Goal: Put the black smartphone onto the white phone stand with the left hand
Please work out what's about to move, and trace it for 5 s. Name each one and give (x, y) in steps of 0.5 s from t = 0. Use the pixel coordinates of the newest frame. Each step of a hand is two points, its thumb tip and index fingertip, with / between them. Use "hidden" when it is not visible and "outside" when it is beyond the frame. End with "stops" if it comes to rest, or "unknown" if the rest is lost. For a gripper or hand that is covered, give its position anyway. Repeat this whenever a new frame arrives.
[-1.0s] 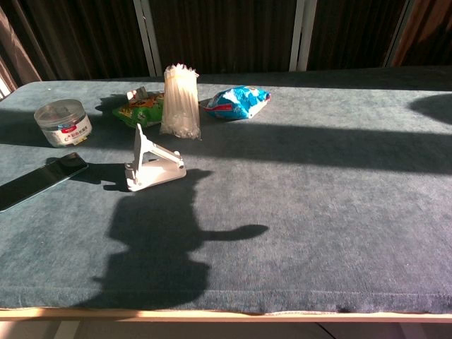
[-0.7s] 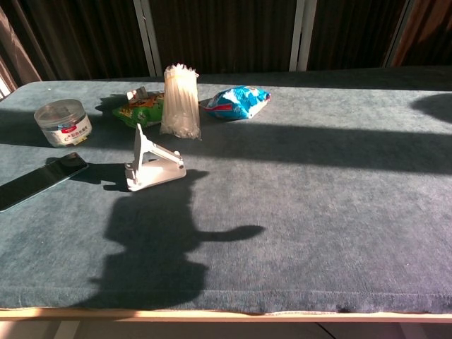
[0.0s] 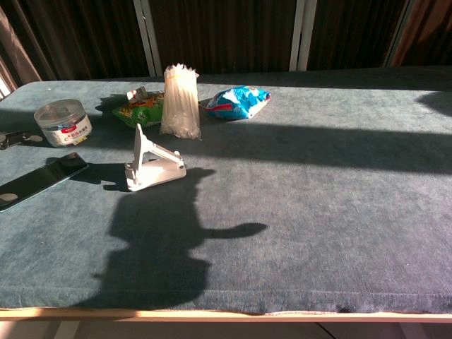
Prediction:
black smartphone: (37, 182) (37, 182) (37, 182) (36, 180) (34, 179) (25, 179) (26, 176) (41, 159) (45, 119) (65, 102) (91, 107)
left robot hand: (16, 197)/(41, 139) (56, 195)/(74, 145) (46, 196)/(58, 148) (42, 195)/(54, 157) (39, 194)/(50, 160) (25, 197)/(37, 161) (28, 193)/(40, 157) (44, 175)/(55, 139) (54, 136)/(52, 100) (75, 124)/(79, 96) (103, 131)/(103, 105)

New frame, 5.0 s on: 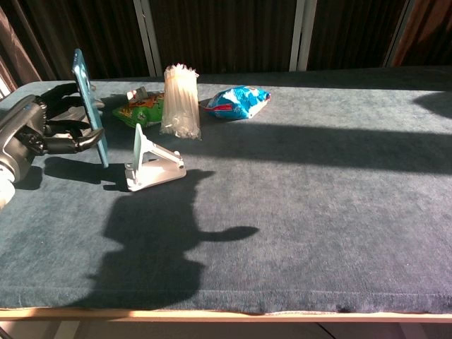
black smartphone: (91, 107) (113, 116) (132, 122) (135, 126) (133, 128) (134, 130) (138, 132) (141, 133) (143, 133) stops
left robot hand: (103, 131)/(103, 105) (123, 137)/(122, 111) (140, 143)/(138, 117) (141, 145)/(139, 119) (140, 145)/(138, 120) (140, 147)/(138, 121) (143, 149)/(141, 124) (145, 152)/(142, 126) (147, 153)/(141, 126) (152, 155)/(132, 111) (136, 145)/(133, 94)

